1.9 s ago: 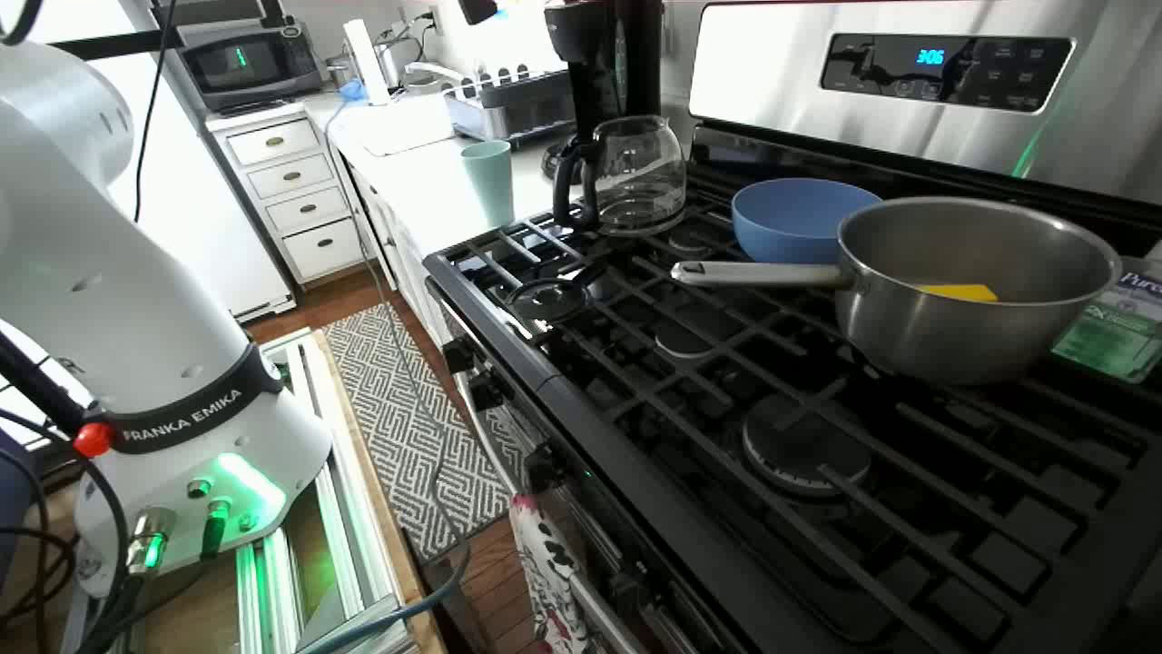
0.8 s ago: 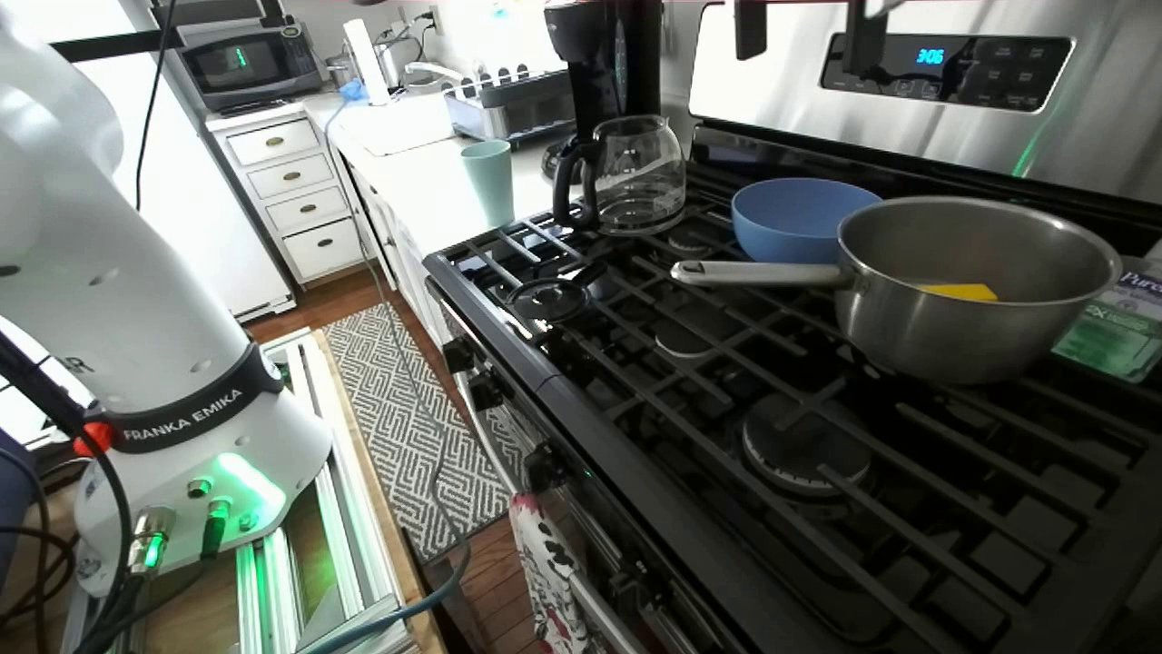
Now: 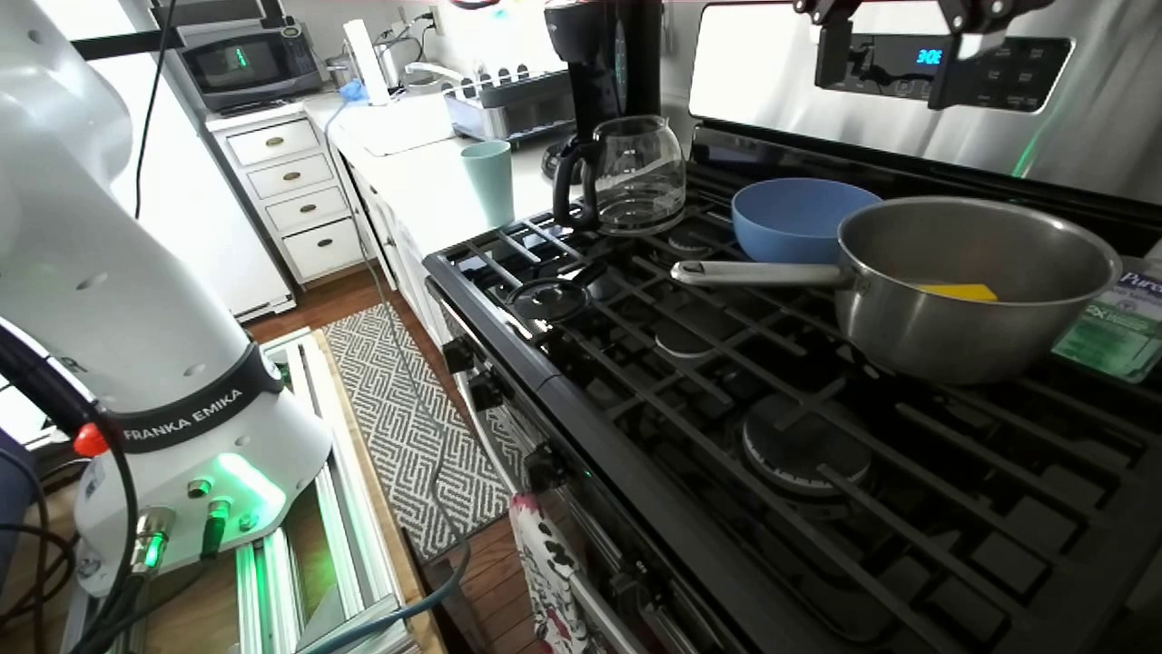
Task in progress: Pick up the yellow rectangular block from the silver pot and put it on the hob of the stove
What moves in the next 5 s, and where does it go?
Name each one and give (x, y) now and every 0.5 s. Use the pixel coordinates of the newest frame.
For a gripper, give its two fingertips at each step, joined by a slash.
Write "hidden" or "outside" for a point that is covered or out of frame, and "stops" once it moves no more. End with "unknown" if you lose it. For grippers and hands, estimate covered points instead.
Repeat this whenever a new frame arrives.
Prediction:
gripper: (945, 106)/(836, 87) (1003, 168)/(894, 130) (1037, 219)/(945, 178) (1012, 228)/(925, 186) (981, 297)/(901, 251) (975, 303)/(897, 257) (993, 312)/(915, 264) (1005, 330)/(930, 278) stops

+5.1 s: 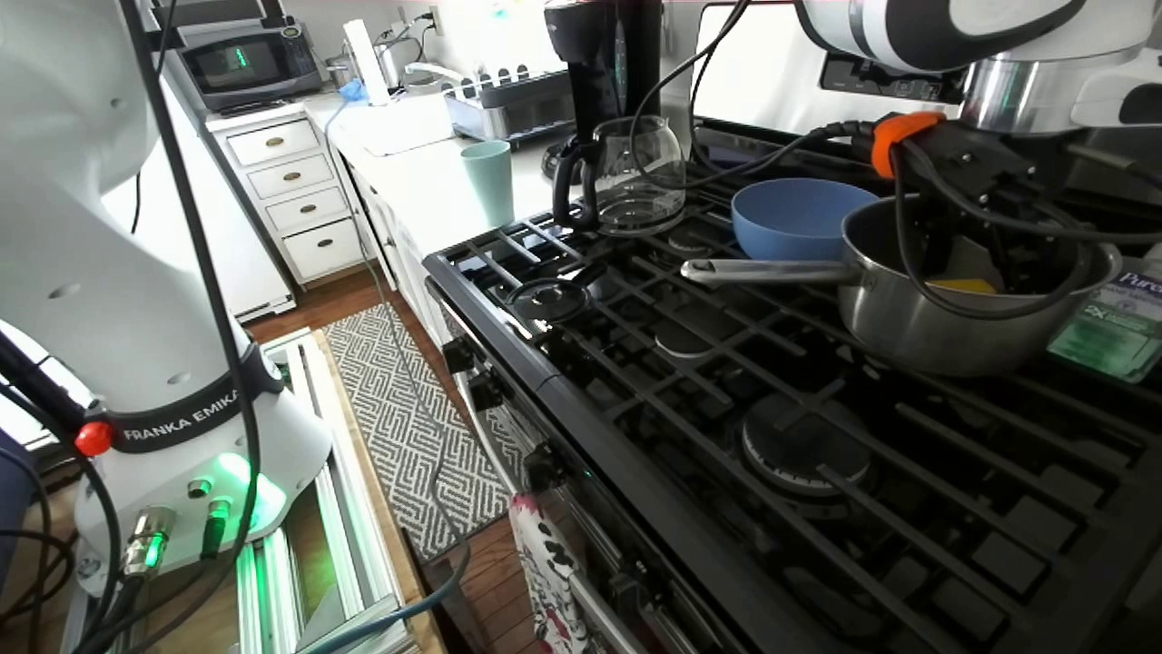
yellow rectangular block: (957, 296) (957, 296) (954, 296) (945, 290) (926, 273) (906, 280) (877, 302) (889, 289) (901, 274) (902, 253) (909, 219)
silver pot with handle: (964, 285) (964, 285) (964, 285) (964, 285) (963, 286) (946, 292) (918, 300) stops
gripper: (1001, 325)/(933, 278) (967, 318)/(930, 292) (959, 311)/(937, 296) (953, 308)/(930, 293) (925, 287)/(897, 274) (914, 301)/(884, 289) (884, 321)/(856, 308) (896, 308)/(870, 294) (929, 281)/(904, 266) (927, 270)/(901, 253) (921, 230)/(896, 212)

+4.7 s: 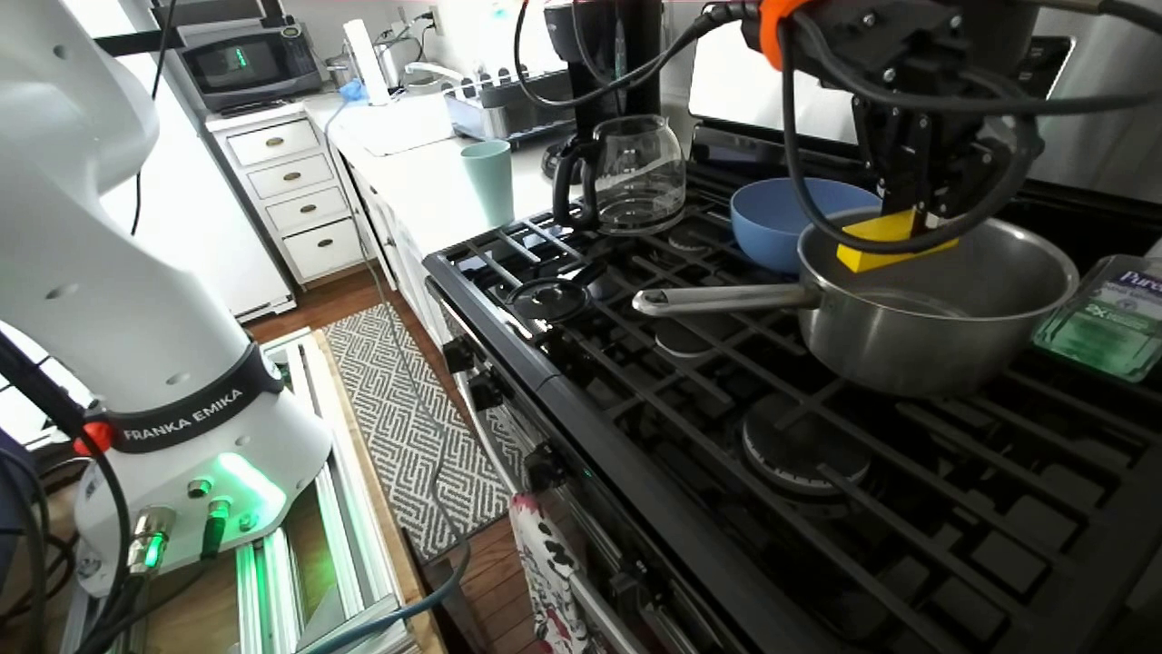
yellow rectangular block: (897, 238) (918, 206) (911, 212) (907, 232) (910, 297) (896, 362) (852, 381) (838, 423) (863, 451) (910, 470) (948, 508)
gripper: (921, 250)/(896, 233) (941, 217)/(918, 199) (917, 219)/(897, 202) (926, 240)/(902, 222) (966, 305)/(922, 285) (918, 394)/(871, 370) (878, 397)/(837, 378) (863, 443)/(825, 422) (890, 467)/(851, 443) (941, 487)/(877, 448) (989, 494)/(861, 419)

